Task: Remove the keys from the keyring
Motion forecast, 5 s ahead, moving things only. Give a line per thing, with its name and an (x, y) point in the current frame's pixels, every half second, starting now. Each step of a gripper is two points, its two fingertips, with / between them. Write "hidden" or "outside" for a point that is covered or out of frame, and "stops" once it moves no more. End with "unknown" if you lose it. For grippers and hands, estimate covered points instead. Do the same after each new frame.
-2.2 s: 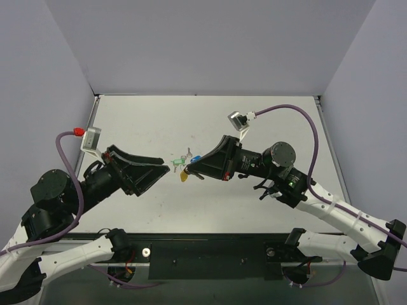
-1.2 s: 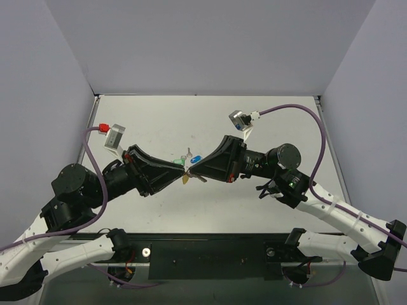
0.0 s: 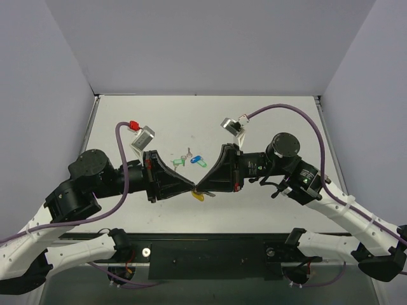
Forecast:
yellow key tag with keyring: (198, 195) (205, 190) (197, 172) (198, 166) (200, 163) (199, 159) (196, 153) (199, 156) (197, 160) stops
silver key: (205, 193) hidden (201, 165) (200, 160) (200, 158) (202, 155) (205, 151) (205, 151) (204, 152) stops
robot's left gripper: (196, 185)/(196, 185) (202, 179)/(202, 179) (192, 162)/(192, 162) (190, 156)/(190, 156) (193, 153)/(193, 153) (188, 152)/(195, 155) (184, 147)/(188, 149) (190, 145)/(193, 146) (195, 145)/(197, 146) stops
robot's right gripper: (196, 187)/(196, 186) (192, 183)/(193, 177) (198, 156)/(197, 156) (199, 152)/(197, 152) (197, 152)/(196, 152) (200, 153)/(200, 153) (203, 145)/(203, 145) (203, 144)/(203, 144) (202, 147)/(202, 147) stops

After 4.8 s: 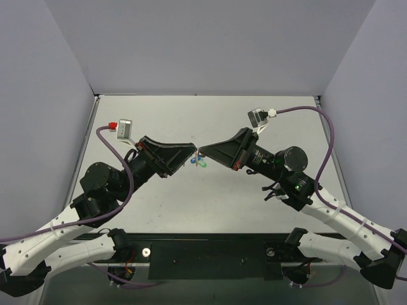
yellow key tag with keyring: (196, 158) (196, 159) (194, 171) (196, 187) (198, 196) (194, 184) (191, 169) (192, 163) stops
silver key: (203, 154) (202, 155) (202, 168) (205, 183) (205, 189) (202, 178) (200, 167) (199, 159) stops
robot's left gripper: (193, 144)/(195, 146) (196, 146)/(196, 146) (197, 160)/(197, 160) (200, 175)/(200, 175) (202, 182)/(203, 187) (188, 165)/(192, 177) (178, 150)/(181, 156) (184, 146)/(189, 148) (188, 148)/(192, 150) stops
robot's right gripper: (201, 148)/(201, 148) (200, 150)/(200, 150) (198, 162)/(198, 162) (199, 178)/(199, 177) (200, 185)/(200, 185) (197, 174)/(198, 173) (196, 162)/(196, 162) (197, 155)/(197, 155) stops

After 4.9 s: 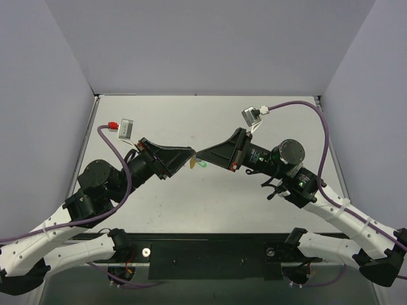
yellow key tag with keyring: (193, 162) (193, 161) (194, 161) (195, 167) (197, 173) (200, 179) (202, 187) (203, 191) (199, 185) (197, 172) (199, 159)
silver key: (200, 158) (200, 158) (200, 158) (202, 165) (204, 171) (207, 178) (210, 186) (210, 190) (206, 181) (204, 170) (205, 160)
robot's left gripper: (191, 148)/(194, 149) (193, 147)/(194, 147) (195, 147)/(195, 147) (198, 155)/(198, 155) (200, 162)/(200, 162) (205, 168)/(205, 168) (209, 177)/(209, 177) (210, 182)/(210, 182) (199, 170)/(206, 178) (183, 155)/(192, 161) (170, 148)/(177, 148)
robot's right gripper: (197, 153)/(197, 153) (197, 153)/(197, 153) (197, 153)/(197, 153) (199, 159)/(200, 159) (201, 166)/(201, 166) (204, 173)/(204, 173) (206, 181)/(206, 180) (206, 186)/(206, 185) (201, 174)/(202, 174) (201, 164)/(202, 164) (203, 154)/(204, 154)

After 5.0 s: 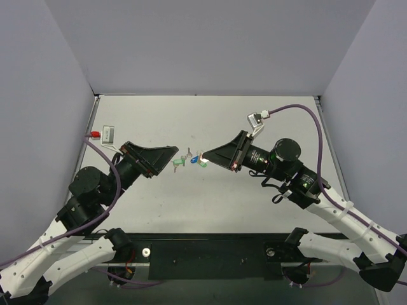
yellow key tag with keyring: (200, 158) (197, 155) (195, 154) (194, 155) (196, 156) (198, 159) (198, 163) (197, 172) (196, 182) (194, 189) (193, 191)
silver key: (205, 159) (203, 155) (201, 154) (200, 154) (200, 154) (200, 156) (201, 160) (203, 170) (204, 182) (205, 191) (213, 179)
robot's left gripper: (171, 147)/(177, 147) (181, 144)/(184, 142) (188, 145)/(191, 145) (192, 147)/(194, 146) (193, 146)/(193, 146) (194, 149)/(194, 149) (197, 153)/(197, 153) (199, 164)/(199, 164) (201, 176)/(201, 176) (200, 185)/(200, 185) (199, 188)/(199, 188)
robot's right gripper: (203, 154)/(204, 154) (201, 150)/(202, 150) (199, 148)/(199, 149) (198, 148)/(198, 148) (197, 147)/(197, 148) (196, 151)/(197, 151) (197, 155)/(197, 155) (197, 165)/(198, 165) (199, 178)/(199, 178) (199, 187)/(200, 187) (208, 177)/(208, 177)

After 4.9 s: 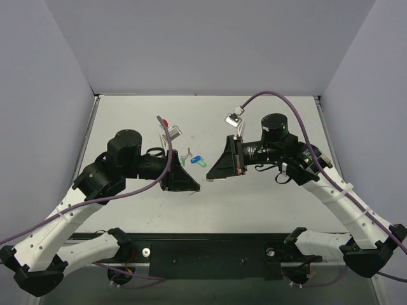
yellow key tag with keyring: (195, 191) (181, 190) hidden hidden hidden hidden hidden hidden hidden hidden (186, 174)
silver key: (211, 180) (227, 175) hidden hidden hidden (197, 168) (207, 171) stops
robot's left gripper: (199, 187)/(199, 187) (186, 185)/(186, 185) (150, 175)/(150, 175) (134, 182)/(134, 182) (128, 180)/(128, 180) (128, 180)/(128, 180) (127, 180)/(127, 180) (139, 180)/(139, 180) (159, 171)/(159, 171) (178, 159)/(178, 159) (182, 150)/(192, 149)
robot's right gripper: (207, 176)/(207, 176) (224, 171)/(225, 171) (231, 175)/(232, 175) (212, 165)/(214, 165) (196, 152)/(198, 152) (188, 150)/(195, 148) (193, 153)/(202, 151) (207, 160)/(229, 157) (225, 170)/(247, 170) (234, 176)/(255, 177) (237, 177)/(258, 177)

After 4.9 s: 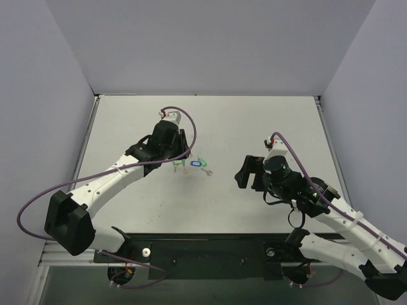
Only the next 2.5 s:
yellow key tag with keyring: (185, 171) (191, 192) (193, 201) stops
robot's left gripper: (182, 151)/(189, 151) (178, 147)/(193, 146) (157, 155)/(173, 155) (140, 172)/(159, 175) (137, 172)/(156, 175) (133, 171)/(153, 175)
robot's right gripper: (236, 176)/(257, 177) (238, 177)/(259, 178) (234, 179)/(255, 180) (231, 178)/(254, 177) (253, 155)/(281, 157) (260, 147)/(289, 151)

